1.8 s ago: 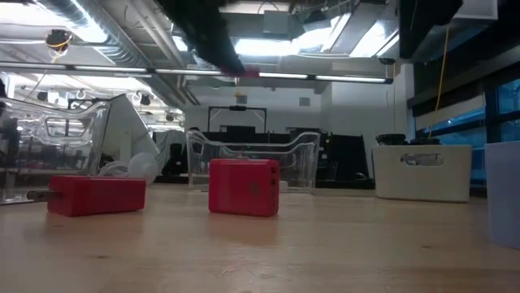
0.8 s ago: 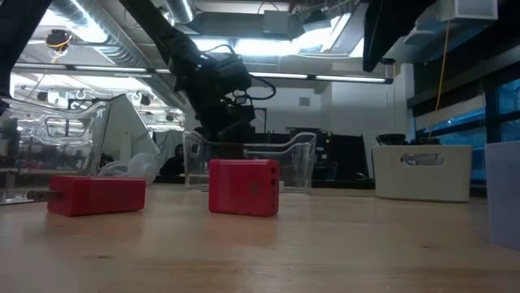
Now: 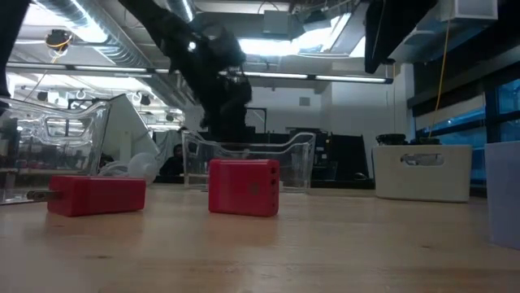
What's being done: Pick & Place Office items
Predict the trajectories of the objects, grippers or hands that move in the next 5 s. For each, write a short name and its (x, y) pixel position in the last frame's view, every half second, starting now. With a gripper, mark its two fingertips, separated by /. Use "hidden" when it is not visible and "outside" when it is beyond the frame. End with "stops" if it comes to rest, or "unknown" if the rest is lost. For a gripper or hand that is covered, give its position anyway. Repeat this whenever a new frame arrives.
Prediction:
red wall charger: (244, 187) (244, 187) (244, 187) (244, 187) (221, 152) (193, 107) (165, 63) (36, 49) hidden hidden hidden
robot's left gripper: (241, 147)/(248, 146) (251, 70)/(252, 49) (250, 46)/(239, 25) (258, 126)/(241, 126) (254, 181)/(238, 187) (240, 187)/(229, 191) (184, 81)/(181, 75) outside outside outside outside
robot's right gripper: (376, 54)/(368, 66) (388, 58)/(366, 65) (378, 58)/(365, 66) (375, 57)/(369, 67) (375, 57)/(369, 67) (374, 59)/(367, 68) (368, 63)/(363, 71) (359, 69)/(355, 74) (351, 73)/(349, 76) (349, 73)/(348, 76) (347, 71)/(346, 75)

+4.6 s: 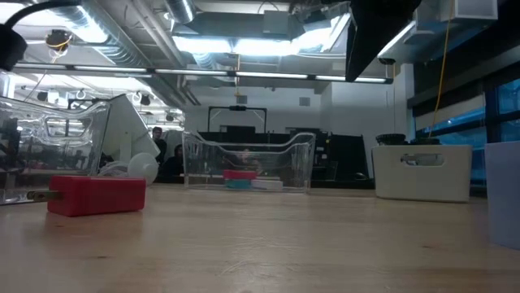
robot's left gripper: outside outside outside outside outside outside (155, 26)/outside (172, 90)/(185, 73) (153, 159)/(163, 153) (126, 161)/(117, 154) (111, 161)/(104, 152)
robot's right gripper: (349, 73)/(348, 76) (347, 71)/(346, 75) (347, 72)/(346, 75) (347, 72)/(346, 75) (347, 72)/(346, 75) (351, 71)/(348, 76) (351, 71)/(349, 76) (329, 58)/(330, 68) (309, 44)/(314, 59) stops

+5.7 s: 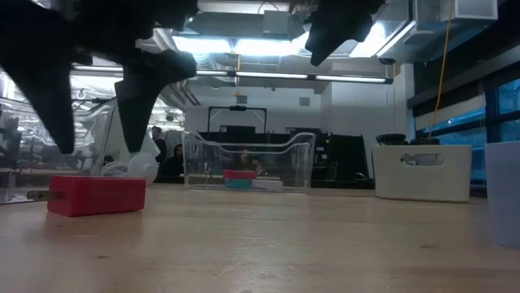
red wall charger: (95, 195) (95, 195) (95, 195) (98, 193) (106, 186) (113, 180) (121, 176) (141, 160) (152, 107) (79, 22) hidden
robot's left gripper: (134, 150)/(72, 151) (128, 157)/(56, 160) (141, 161)/(50, 163) (145, 169)/(61, 163) (135, 190)/(54, 189) (141, 186)/(64, 187) (157, 174)/(99, 185) (138, 177)/(113, 181) (171, 115)/(153, 116) (48, 30)/(30, 21) outside
robot's right gripper: (307, 43)/(313, 58) (307, 43)/(313, 58) (307, 43)/(312, 58) (307, 43)/(312, 58) (306, 42)/(312, 58) (303, 40)/(309, 56) (303, 40)/(309, 56) (303, 40)/(309, 56) (300, 37)/(306, 54) stops

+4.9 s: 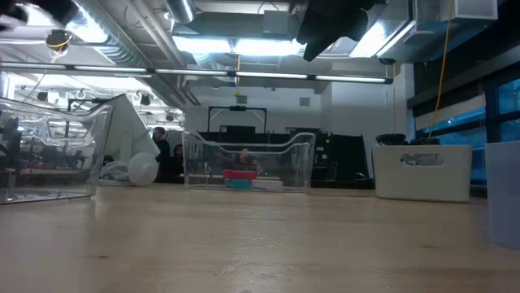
robot's left gripper: outside outside outside outside (51, 71)/(35, 64) outside outside outside outside outside outside

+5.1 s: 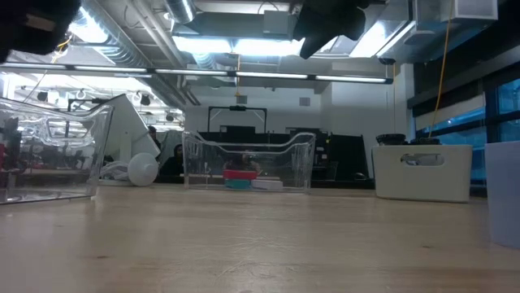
red wall charger: hidden hidden hidden (10, 55) (32, 31) (23, 114) (14, 155) (11, 175) (9, 186) stops
robot's left gripper: outside outside outside (55, 71)/outside (48, 34)/(7, 32) (33, 122)/(4, 123) (5, 164)/outside (4, 180)/outside (1, 181)/outside (20, 115)/outside (73, 80)/(71, 72)
robot's right gripper: (294, 32)/(302, 51) (293, 31)/(301, 50) (292, 30)/(300, 50) (291, 29)/(299, 49) (289, 28)/(297, 48) (288, 27)/(297, 47) (288, 27)/(296, 47) (287, 26)/(296, 46) (287, 26)/(296, 46) (282, 22)/(291, 44) outside/(384, 38)

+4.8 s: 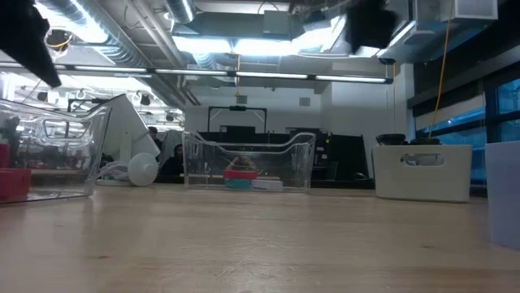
lavender wall charger: (510, 195) (510, 195) (510, 195) (510, 195) (484, 192) (256, 152) (213, 147) (211, 163) (209, 168) (208, 174) (206, 178)
robot's left gripper: (57, 86)/(50, 79) (79, 77)/(80, 68) (81, 76)/(84, 66) (85, 74)/(89, 62) (85, 73)/(88, 63) (64, 84)/(66, 80) (54, 82)/(62, 85) (54, 82)/(61, 85) (54, 82)/(61, 85) (114, 42)/(119, 39) (194, 88)/(182, 87)
robot's right gripper: outside/(346, 45) outside/(401, 29) outside/(449, 75) outside/(478, 179) outside/(498, 188) (229, 129)/(236, 137) (206, 148)/(214, 155) (205, 157)/(215, 164) (205, 153)/(218, 163) (280, 66)/(287, 88) (372, 44)/(373, 56)

